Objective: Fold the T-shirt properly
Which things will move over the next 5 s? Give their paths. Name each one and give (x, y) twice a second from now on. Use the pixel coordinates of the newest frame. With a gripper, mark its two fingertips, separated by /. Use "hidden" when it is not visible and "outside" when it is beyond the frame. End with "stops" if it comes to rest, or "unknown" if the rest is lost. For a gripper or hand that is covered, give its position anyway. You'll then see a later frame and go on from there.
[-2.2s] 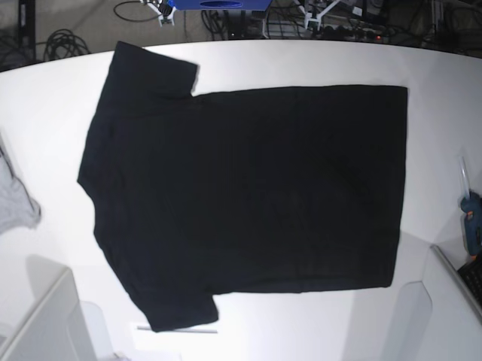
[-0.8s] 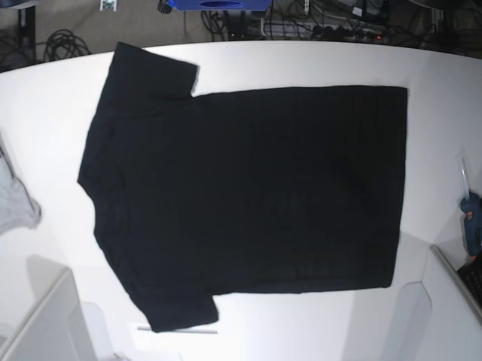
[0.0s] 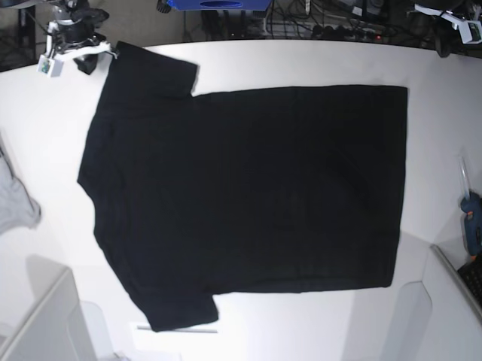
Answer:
black T-shirt: (236, 189) (236, 189) (236, 189) (236, 189) (236, 189) (236, 189) (236, 189) (236, 189) (236, 189) (237, 186) (238, 170)
robot's left gripper: (441, 55)/(441, 55) (478, 70)/(463, 71) (464, 74)/(448, 75) (440, 83)/(423, 82) (427, 79)/(412, 80) (421, 84)/(401, 87) (414, 91)/(393, 94) (398, 102)/(377, 104) (387, 100)/(386, 100) (388, 92)/(387, 92) (389, 70)/(388, 70)
robot's right gripper: (84, 76)/(84, 76) (99, 110)/(82, 99) (109, 101)/(92, 90) (119, 92)/(108, 85) (114, 91)/(113, 91) (114, 91)/(113, 91) (114, 91)/(113, 91) (114, 91)/(113, 90) (114, 90)/(114, 90) (114, 86)/(113, 85) (102, 71)/(101, 71)

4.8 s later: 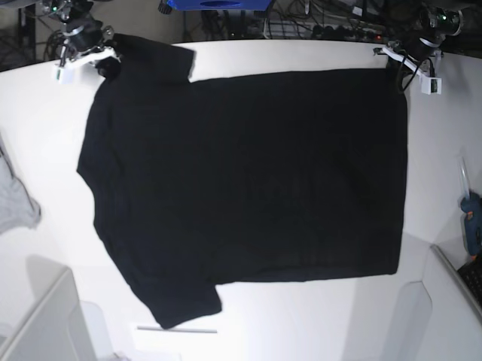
black T-shirt: (238, 176) (239, 160) (240, 159) (238, 164) (240, 171) (242, 180) (245, 190) (246, 196) (246, 201) stops
robot's left gripper: (389, 81)/(388, 81) (388, 59)/(388, 59) (392, 63)/(391, 63) (396, 83)/(395, 83) (406, 109)/(405, 110) (412, 124)/(412, 124) (417, 136)/(416, 136) (415, 153)/(414, 154) (422, 166)/(421, 167) (419, 166)/(419, 166) (418, 164)/(418, 165)
robot's right gripper: (107, 79)/(106, 79) (102, 67)/(101, 66) (99, 82)/(99, 82) (105, 106)/(104, 106) (107, 134)/(106, 134) (104, 158)/(103, 157) (104, 171)/(103, 170) (106, 180)/(106, 180) (105, 189)/(104, 188) (117, 194)/(116, 193) (120, 193)/(119, 192)

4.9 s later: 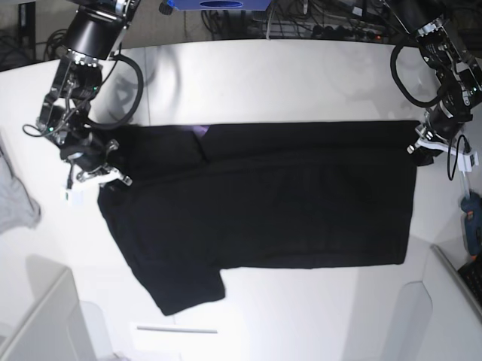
black T-shirt: (248, 200) (248, 200) (248, 200) (248, 200) (248, 200) (248, 200) (248, 200) (247, 198) (244, 180) (242, 162) (242, 148)
robot's left gripper: (418, 164)/(418, 165) (428, 160)/(410, 171) (449, 124)/(424, 140) (435, 112)/(411, 125) (434, 117)/(411, 132) (422, 133)/(399, 149) (410, 139)/(398, 146) (402, 138)/(400, 139) (398, 119)/(396, 120) (399, 97)/(398, 98) (399, 82)/(397, 82)
robot's right gripper: (120, 193)/(119, 192) (123, 196)/(112, 188) (89, 158)/(79, 147) (101, 131)/(92, 117) (104, 148)/(97, 134) (105, 152)/(98, 137) (103, 153)/(96, 138) (97, 143)/(96, 142) (89, 131)/(88, 130) (85, 112)/(84, 112) (84, 97)/(84, 96)

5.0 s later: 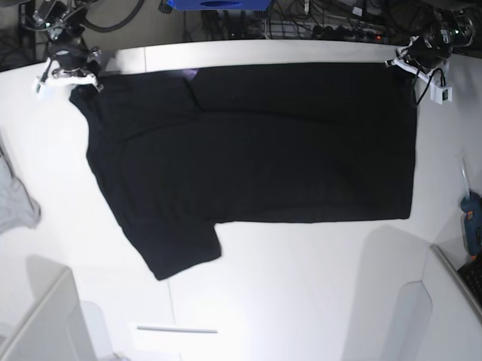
black T-shirt: (242, 148) (242, 136) (242, 132) stops
robot's left gripper: (399, 82)/(397, 82) (398, 66)/(396, 67) (396, 61)/(395, 62) (401, 61)/(389, 63) (457, 67)/(434, 76) (469, 105)/(468, 105) (452, 153)/(452, 153) (442, 177)/(429, 177) (453, 176)/(431, 178) stops
robot's right gripper: (84, 97)/(84, 96) (84, 85)/(83, 85) (84, 79)/(84, 78) (88, 83)/(80, 74) (51, 86)/(43, 73) (50, 141)/(41, 130) (69, 187)/(58, 177) (102, 215)/(86, 203) (123, 236)/(102, 224) (133, 234)/(111, 226) (130, 226)/(120, 224)

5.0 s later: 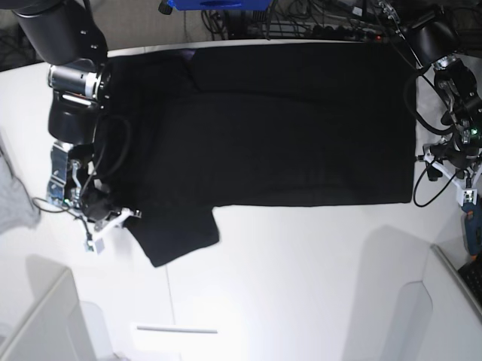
black T-shirt: (242, 132) (242, 132) (242, 132) (242, 132) (242, 132) (242, 132) (241, 130) (240, 125) (239, 120) (239, 109) (238, 101)
robot's left gripper: (455, 176)/(431, 178) (441, 194)/(414, 198) (424, 198)/(395, 200) (418, 196)/(390, 200) (405, 198)/(404, 198) (404, 199)/(404, 199) (406, 205)/(406, 205) (419, 186)/(418, 186) (414, 172)/(413, 171) (423, 156)/(422, 156) (421, 145)/(420, 145)
robot's right gripper: (130, 226)/(120, 224) (130, 224)/(129, 224) (130, 224)/(129, 224) (130, 224)/(129, 224) (129, 226)/(128, 226) (125, 231)/(124, 231) (117, 230)/(117, 230) (112, 214)/(112, 214) (95, 199)/(95, 199) (98, 183)/(97, 183) (83, 155)/(83, 155)

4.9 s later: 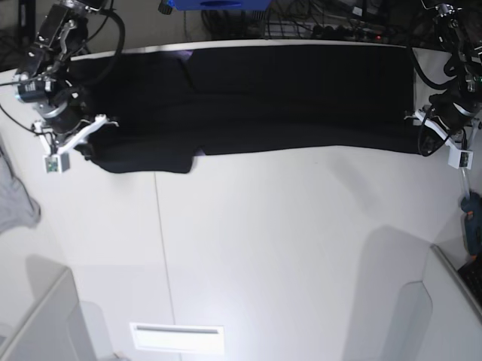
black T-shirt: (238, 102) (239, 98) (239, 95) stops
robot's left gripper: (421, 148)/(421, 147) (420, 139)/(419, 139) (417, 127)/(416, 127) (414, 106)/(413, 106) (412, 96)/(411, 96) (415, 85)/(405, 83) (436, 97)/(429, 96) (434, 88)/(434, 88) (440, 89)/(440, 89) (461, 83)/(461, 83) (460, 79)/(460, 79)
robot's right gripper: (92, 160)/(91, 160) (88, 135)/(88, 135) (82, 119)/(82, 119) (84, 111)/(83, 110) (82, 110)/(82, 110) (78, 104)/(67, 102) (87, 153)/(86, 153) (83, 158)/(82, 158) (75, 156)/(75, 156) (98, 126)/(98, 126) (96, 105)/(95, 105)

